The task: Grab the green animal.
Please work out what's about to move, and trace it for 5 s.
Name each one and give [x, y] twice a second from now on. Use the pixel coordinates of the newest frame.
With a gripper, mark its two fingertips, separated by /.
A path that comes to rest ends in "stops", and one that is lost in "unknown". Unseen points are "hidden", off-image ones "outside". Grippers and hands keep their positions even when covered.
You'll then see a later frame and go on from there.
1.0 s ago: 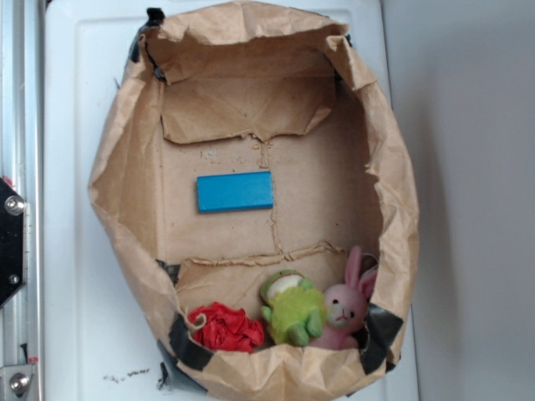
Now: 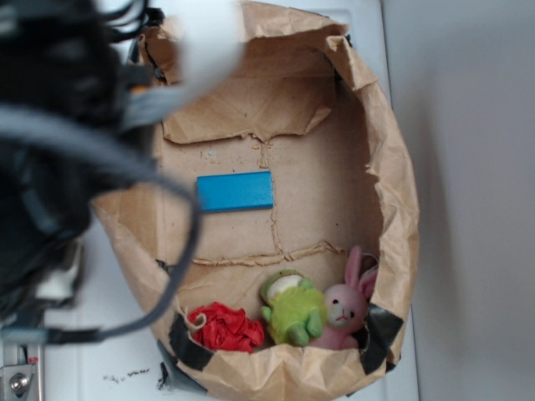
green plush frog: [293, 308] [293, 308] [293, 308] [293, 308] [293, 308] [293, 308] [293, 308] [295, 310] [296, 312] [297, 321] [297, 323]
black robot gripper: [38, 246]/[79, 171] [140, 220]/[184, 155] [242, 194]/[288, 138] [232, 196]/[280, 144] [239, 227]/[290, 182] [259, 278]/[313, 238] [266, 316]/[319, 280] [269, 317]/[321, 284] [272, 319]/[322, 288] [273, 321]/[322, 295] [276, 323]/[315, 299]

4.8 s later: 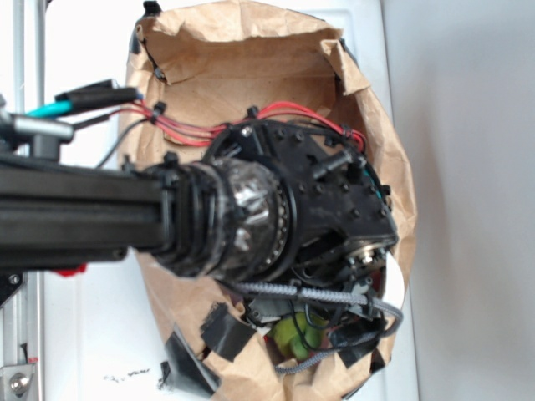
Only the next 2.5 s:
green plush frog: [296, 323] [296, 324] [286, 325] [276, 287] [274, 242] [270, 197]
black robot gripper: [275, 322]/[318, 298] [275, 323]/[310, 300] [263, 324]/[299, 299] [251, 296]/[285, 262] [250, 253]/[281, 215] [246, 210]/[274, 170]

